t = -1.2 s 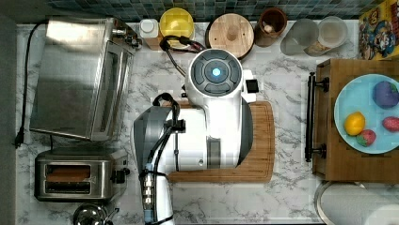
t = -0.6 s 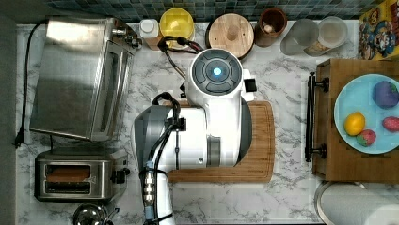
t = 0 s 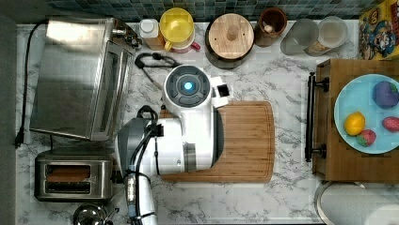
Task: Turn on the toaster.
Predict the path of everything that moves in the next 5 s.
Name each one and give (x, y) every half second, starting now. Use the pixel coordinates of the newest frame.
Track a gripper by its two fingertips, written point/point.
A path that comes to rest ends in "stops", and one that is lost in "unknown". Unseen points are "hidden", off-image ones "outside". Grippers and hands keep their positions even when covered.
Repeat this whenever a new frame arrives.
gripper: (187, 114)/(182, 111) (164, 147)/(159, 145) (149, 165)/(143, 165) (137, 170)/(131, 171) (126, 176)/(120, 178) (117, 175)/(112, 177) (122, 178)/(117, 180) (124, 176)/(118, 178) (124, 175)/(119, 177) (124, 175)/(119, 177) (128, 173)/(123, 174)

